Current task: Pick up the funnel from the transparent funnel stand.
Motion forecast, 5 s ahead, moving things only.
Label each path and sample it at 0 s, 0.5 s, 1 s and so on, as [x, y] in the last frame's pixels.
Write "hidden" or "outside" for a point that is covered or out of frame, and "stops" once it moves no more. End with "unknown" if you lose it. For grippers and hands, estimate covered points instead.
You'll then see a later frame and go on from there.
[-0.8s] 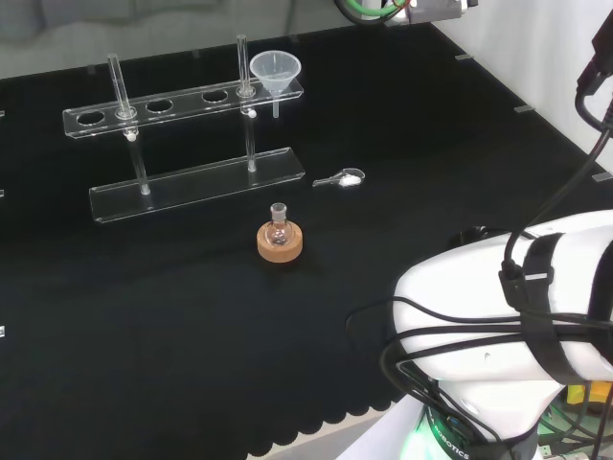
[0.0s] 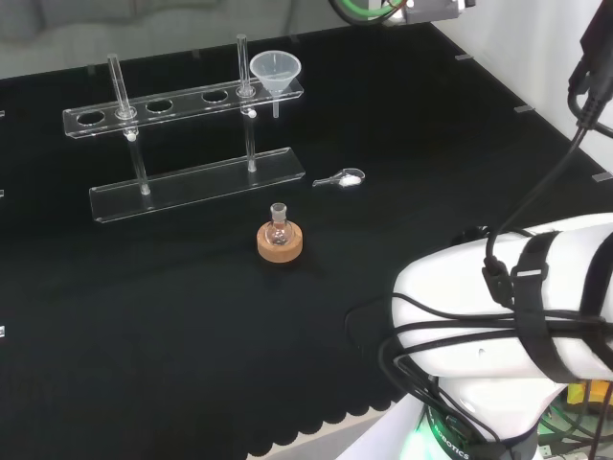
robot's hand: outside outside outside outside [277, 2] [264, 26] [257, 46] [255, 52] [254, 61] stops

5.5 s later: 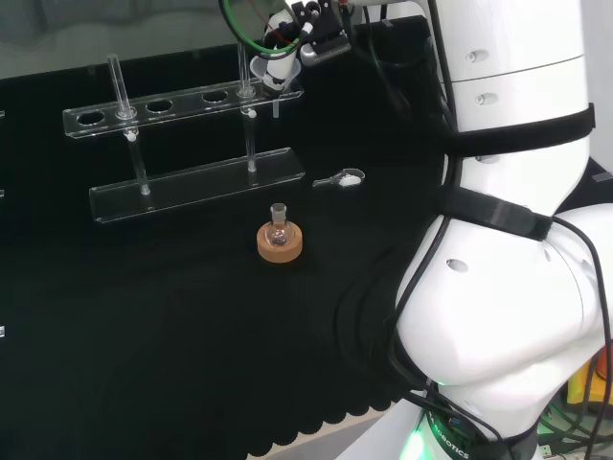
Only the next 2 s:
translucent plastic funnel: [275, 76] [275, 76] [275, 79] [277, 57] [280, 35]
robot's hand: [258, 69] [252, 70] [262, 71] [263, 45] [266, 20]

